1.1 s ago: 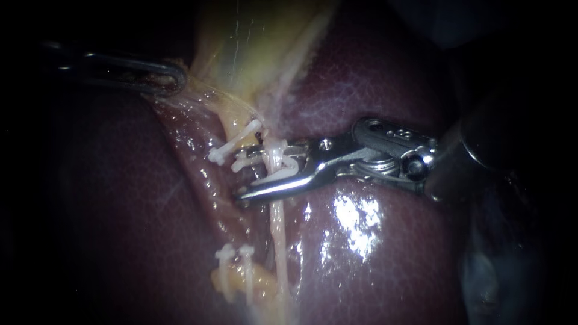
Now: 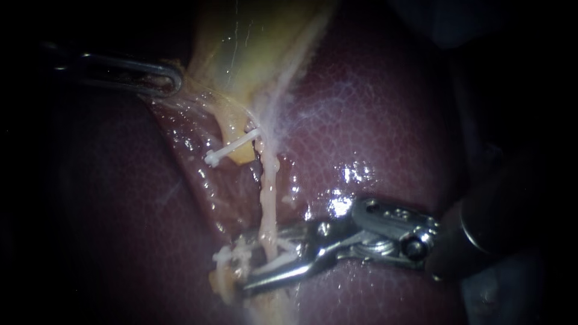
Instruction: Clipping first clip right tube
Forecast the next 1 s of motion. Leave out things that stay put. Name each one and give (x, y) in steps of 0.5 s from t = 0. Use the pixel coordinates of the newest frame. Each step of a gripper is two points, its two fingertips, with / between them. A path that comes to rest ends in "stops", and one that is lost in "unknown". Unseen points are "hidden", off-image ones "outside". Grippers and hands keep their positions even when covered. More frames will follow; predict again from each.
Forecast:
right gripper: (236, 243)/(238, 289) (233, 254)/(237, 294) (229, 261)/(231, 280)

